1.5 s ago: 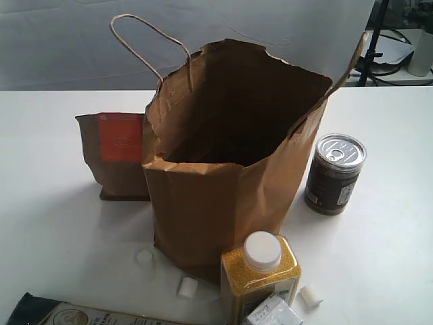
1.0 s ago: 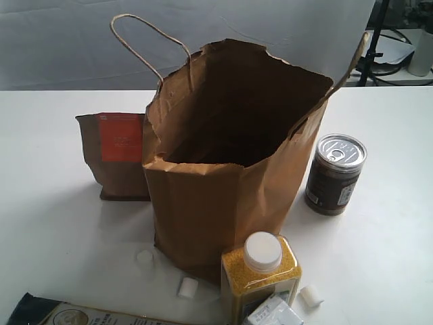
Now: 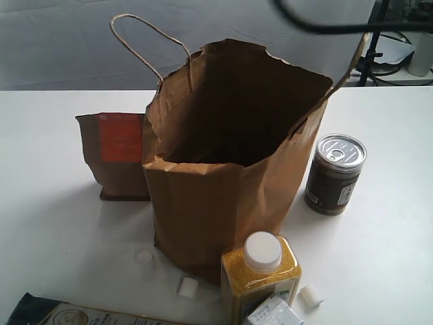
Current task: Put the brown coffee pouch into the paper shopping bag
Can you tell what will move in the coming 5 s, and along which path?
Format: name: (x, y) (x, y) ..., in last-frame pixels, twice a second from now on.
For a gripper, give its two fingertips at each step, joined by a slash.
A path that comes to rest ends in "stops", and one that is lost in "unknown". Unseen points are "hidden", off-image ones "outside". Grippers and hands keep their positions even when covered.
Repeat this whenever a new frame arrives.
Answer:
brown coffee pouch with red label: (120, 156) (120, 156) (120, 156) (120, 156) (120, 156) (111, 137) (84, 90) (63, 44) (146, 35) (215, 69) (229, 117)
brown paper shopping bag: (229, 156) (224, 158) (220, 160) (215, 162) (210, 163) (212, 162) (217, 161) stops
white marshmallow: (188, 287) (187, 288) (186, 289) (185, 291) (184, 295) stops
robot's right gripper: outside (27, 103)/(34, 98) (49, 109)/(82, 79) (78, 114)/(104, 84) (99, 144)/(123, 117) (117, 134)/(118, 133) (72, 61)/(73, 60) outside outside outside (216, 68)/(224, 61)

